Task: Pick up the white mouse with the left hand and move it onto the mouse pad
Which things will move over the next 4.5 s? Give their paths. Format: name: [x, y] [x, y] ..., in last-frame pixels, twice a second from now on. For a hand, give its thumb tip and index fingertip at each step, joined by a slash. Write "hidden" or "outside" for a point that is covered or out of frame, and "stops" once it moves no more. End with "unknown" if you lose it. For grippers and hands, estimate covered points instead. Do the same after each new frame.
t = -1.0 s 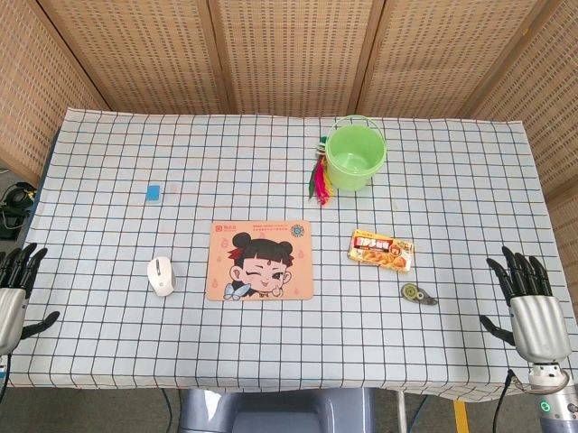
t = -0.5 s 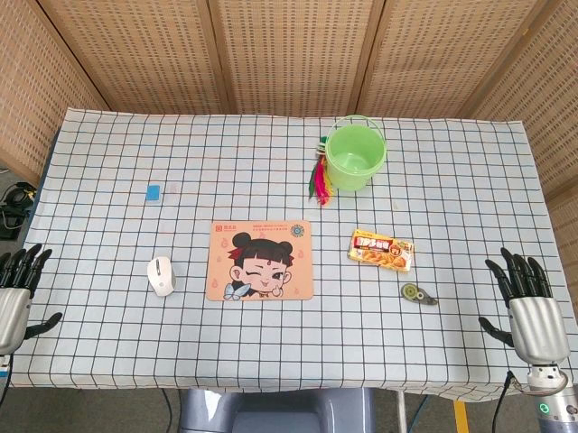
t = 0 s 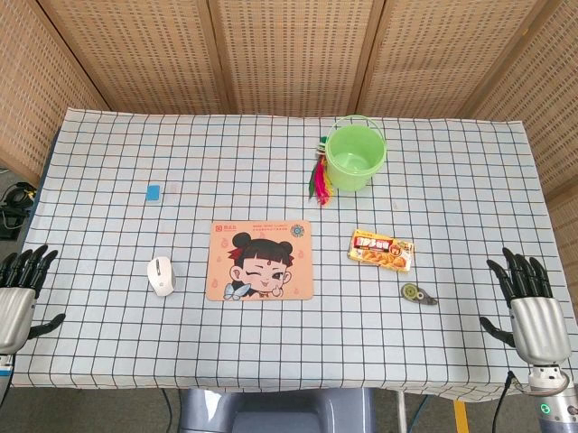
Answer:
white computer mouse: [161, 276] [161, 276] [161, 276] [161, 276] [161, 276] [163, 272] [184, 262] [240, 258] stops
left robot hand: [64, 315]/[57, 252] [92, 308]/[102, 246] [118, 298]/[154, 249] [132, 302]/[172, 260] [152, 296]/[186, 261] [160, 288]/[182, 263] [181, 279]/[202, 255] [235, 273]/[257, 246] [228, 275]/[265, 240] [194, 275]/[227, 228]
right robot hand: [480, 318]/[488, 261] [483, 317]/[490, 262] [487, 314]/[496, 262] [491, 313]/[501, 262] [497, 311]/[507, 262] [499, 311]/[509, 262] [499, 310]/[512, 261] stops

